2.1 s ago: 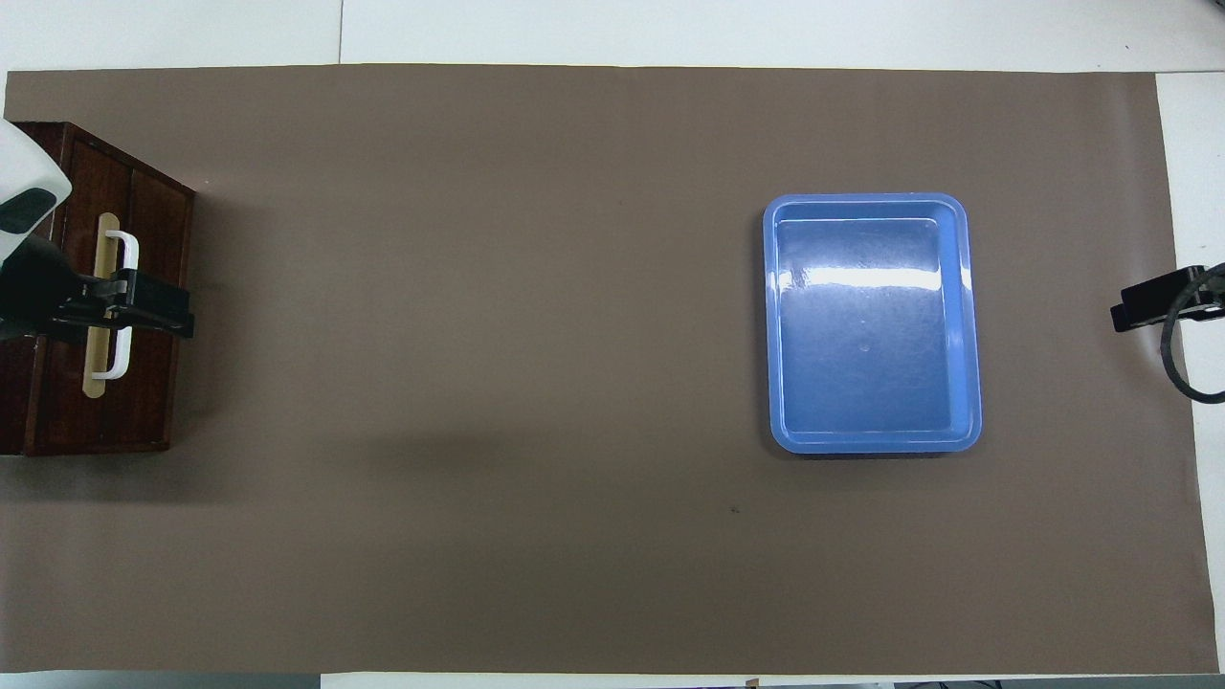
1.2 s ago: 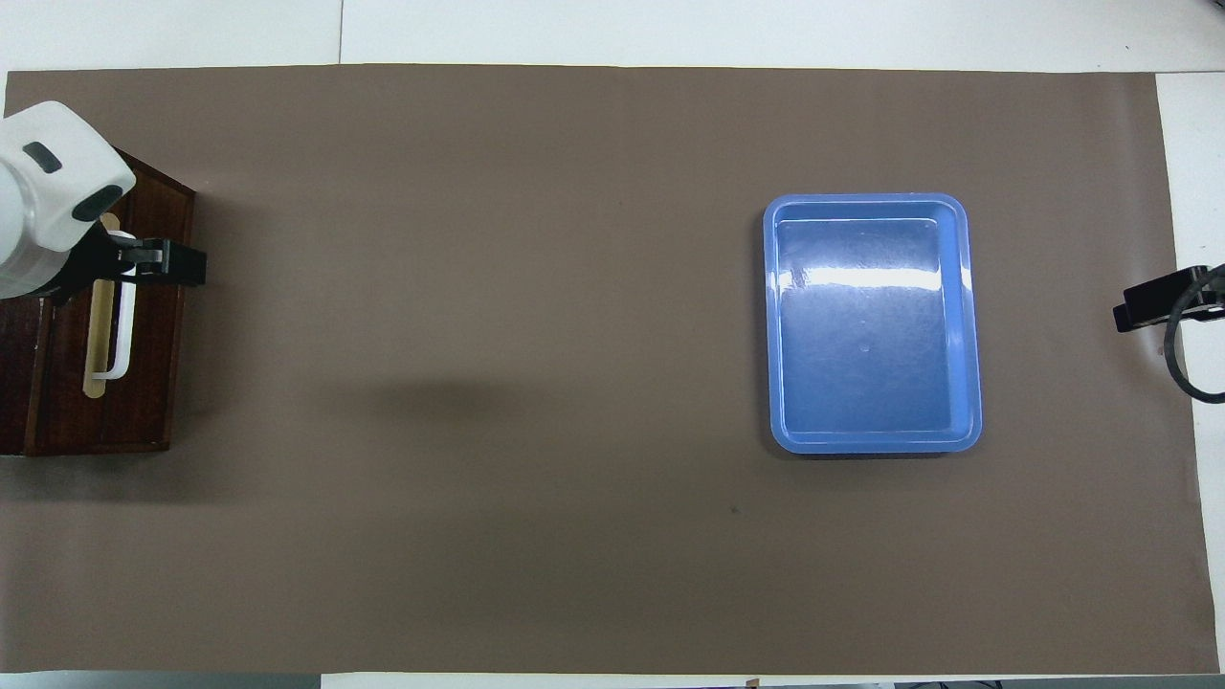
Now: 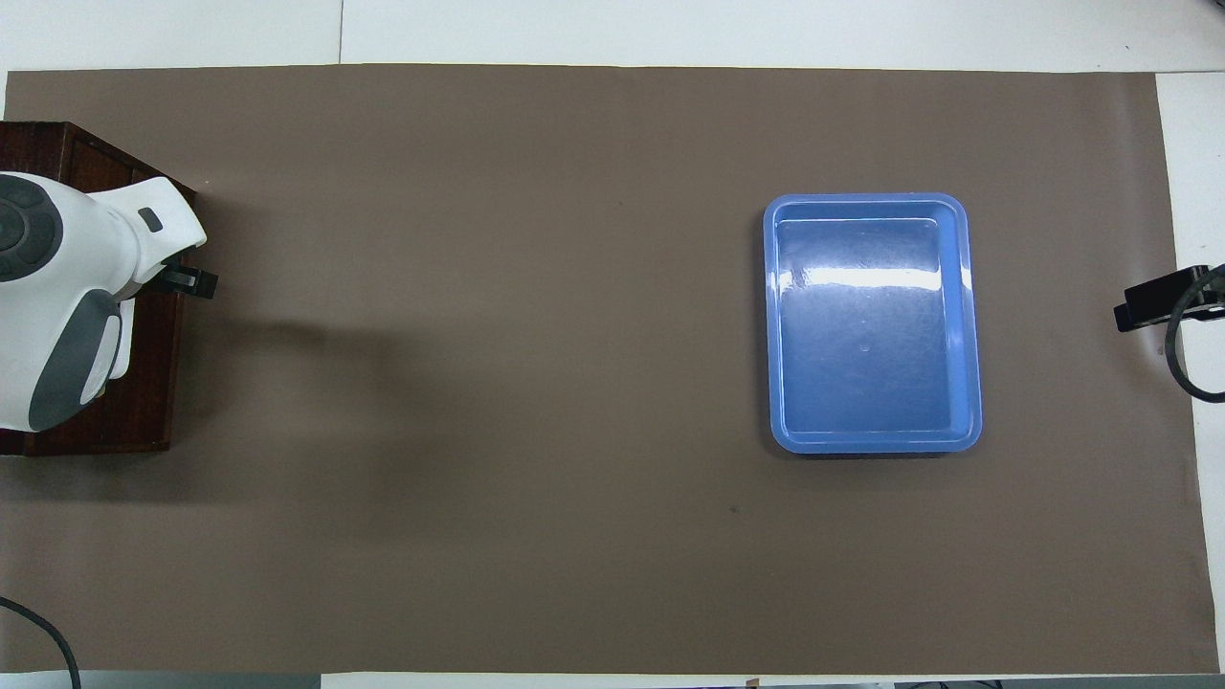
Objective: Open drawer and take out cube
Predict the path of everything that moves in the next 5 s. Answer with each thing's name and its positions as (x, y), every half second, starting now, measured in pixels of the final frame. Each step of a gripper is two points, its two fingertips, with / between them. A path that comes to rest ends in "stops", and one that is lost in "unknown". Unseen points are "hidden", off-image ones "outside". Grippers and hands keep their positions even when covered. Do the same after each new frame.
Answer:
wooden drawer with white handle: (50, 297) (50, 297) (129, 297) (145, 297) stops
yellow cube: hidden hidden (127, 281) (161, 285) (161, 285) (161, 285) (159, 283) (148, 272) (246, 265) (399, 271) (485, 294)
robot's left gripper: (187, 279)/(98, 257) (200, 294)/(116, 273) (310, 291)/(230, 268) (351, 294)/(270, 274) (197, 209)/(103, 227) (168, 238)/(87, 266) (184, 246)/(114, 281) (168, 250)/(125, 272) (227, 213)/(186, 249) (414, 240)/(396, 289) (532, 284)/(529, 335)
robot's right gripper: outside/(1126, 317) outside/(1126, 317) outside/(1127, 317) outside/(1126, 316) outside/(1135, 311) outside/(1134, 311) outside/(1134, 311) outside/(1135, 311) outside/(1135, 311) (1178, 327)/(1083, 325) (888, 409)/(823, 354)

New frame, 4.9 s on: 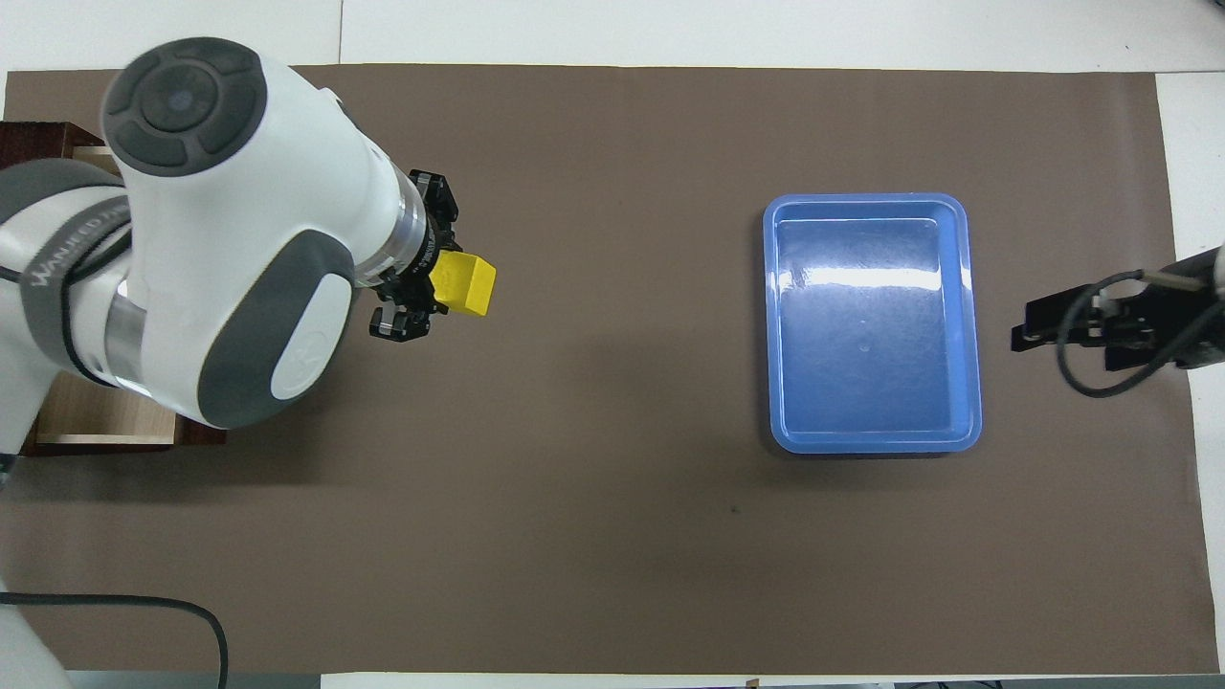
wooden drawer with white handle: (145, 297) (145, 297) (145, 297) (145, 297) (145, 297) (145, 297) (145, 297) (145, 297) (145, 297) (115, 297) (58, 297)
yellow cube: (461, 283) (554, 327) (581, 350) (603, 370) (605, 375) (605, 375) (605, 375) (607, 361) (751, 304) (864, 294) (913, 299)
robot's left gripper: (508, 264)/(502, 315) (541, 300)/(542, 351) (569, 319)/(572, 370) (584, 353)/(591, 402) (582, 353)/(590, 402) (581, 353)/(589, 401) (579, 349)/(587, 398) (457, 278)/(462, 361) (277, 232)/(282, 312) (187, 226)/(181, 305) (96, 231)/(79, 309)
robot's right gripper: (962, 402)/(886, 360) (750, 397)/(713, 325) (662, 397)/(644, 318) (633, 407)/(617, 328) (620, 414)/(603, 335) (603, 405)/(591, 352) (599, 399)/(590, 353) (611, 382)/(603, 334) (755, 318)/(753, 272) (870, 320)/(866, 278) (900, 322)/(895, 282)

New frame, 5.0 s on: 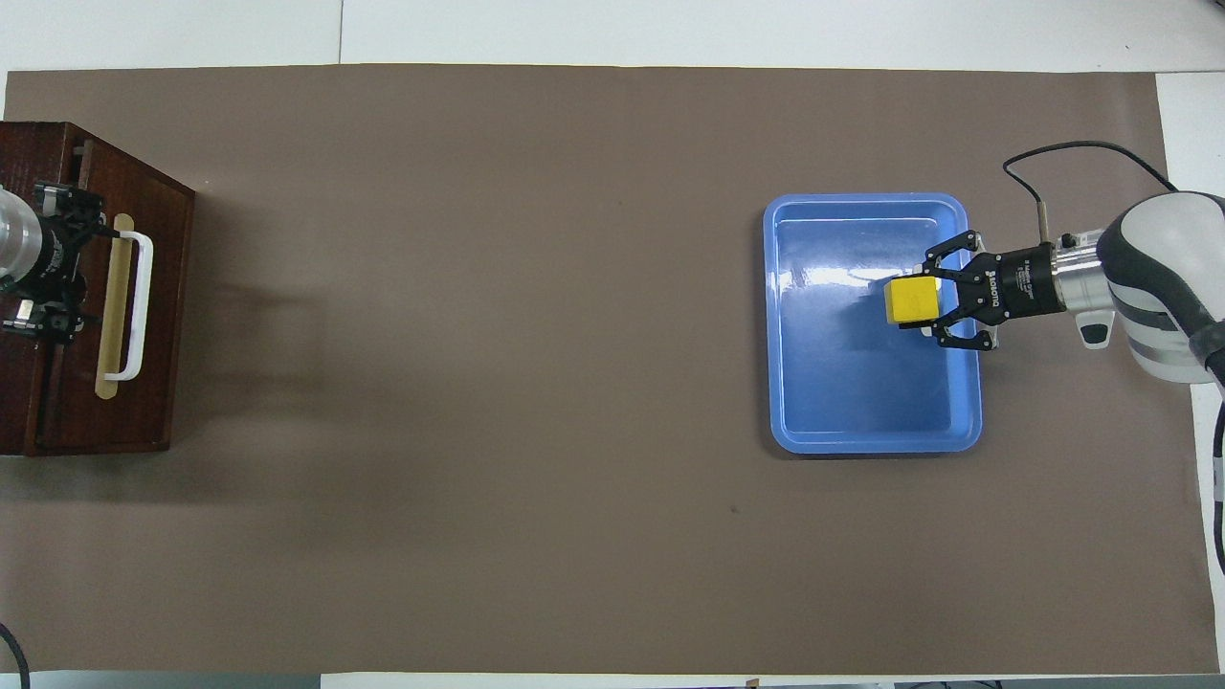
yellow cube: (913, 299) (918, 281) (913, 274) stops
robot's left gripper: (96, 231)/(79, 309) (98, 224)/(66, 300) (174, 245)/(97, 306) (174, 335)/(68, 363) (187, 361)/(81, 377) (183, 338)/(80, 355) (157, 337)/(51, 356) stops
robot's right gripper: (901, 321)/(895, 282) (905, 297)/(900, 259) (900, 296)/(895, 258) (907, 307)/(898, 245) (916, 304)/(902, 239) (995, 285)/(957, 212) (1063, 305)/(983, 248) (1109, 280)/(1007, 279) (1118, 293)/(1019, 299) (1147, 314)/(1044, 322) (1150, 317)/(1048, 325)

